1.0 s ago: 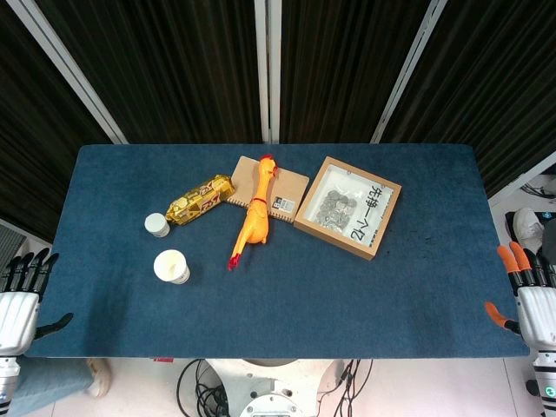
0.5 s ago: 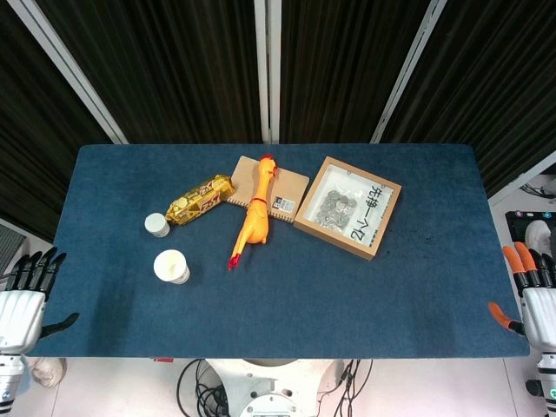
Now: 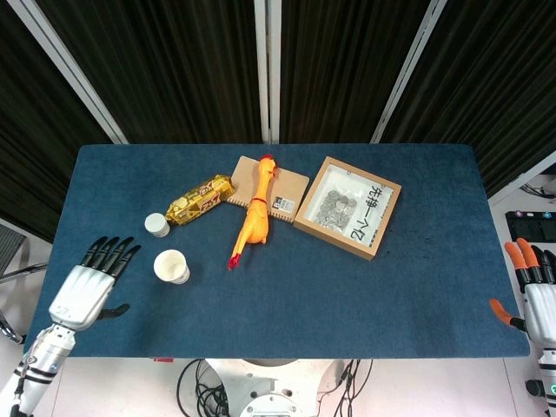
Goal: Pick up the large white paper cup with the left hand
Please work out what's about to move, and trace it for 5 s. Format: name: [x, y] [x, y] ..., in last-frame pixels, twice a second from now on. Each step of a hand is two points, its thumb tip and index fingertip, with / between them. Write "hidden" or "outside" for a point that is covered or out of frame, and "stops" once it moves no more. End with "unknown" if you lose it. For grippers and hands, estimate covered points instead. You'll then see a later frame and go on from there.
large white paper cup: [171, 267] [171, 267] [171, 267] [172, 267] [179, 267] [185, 271] [177, 276] stops
left robot hand: [129, 306]/[140, 247] [170, 295]/[194, 242] [170, 288]/[192, 244] [171, 284]/[187, 250] [178, 283]/[187, 252] [183, 288]/[187, 251] [179, 296]/[182, 248] [180, 295]/[186, 246] [190, 295]/[209, 263] [191, 294]/[210, 267] [191, 295]/[207, 268]
right robot hand: [492, 301]/[507, 244] [499, 301]/[517, 244] [502, 302]/[521, 246] stops

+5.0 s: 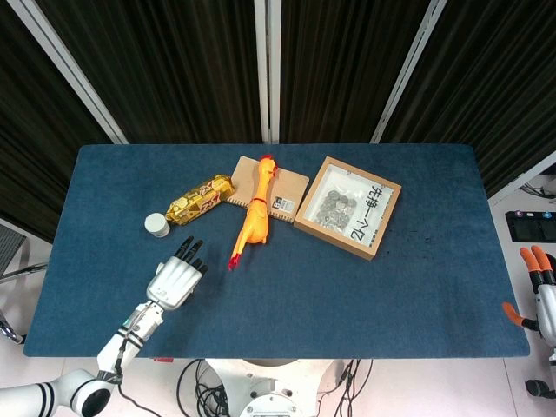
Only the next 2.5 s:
large white paper cup: [175, 280] [197, 279] [185, 262] [174, 264] [172, 267] [169, 264]
left robot hand: [191, 295]/[207, 268] [213, 295]/[219, 268] [193, 268]/[188, 242] [181, 268]/[174, 245] [180, 271]/[172, 248] [178, 270]/[170, 242]

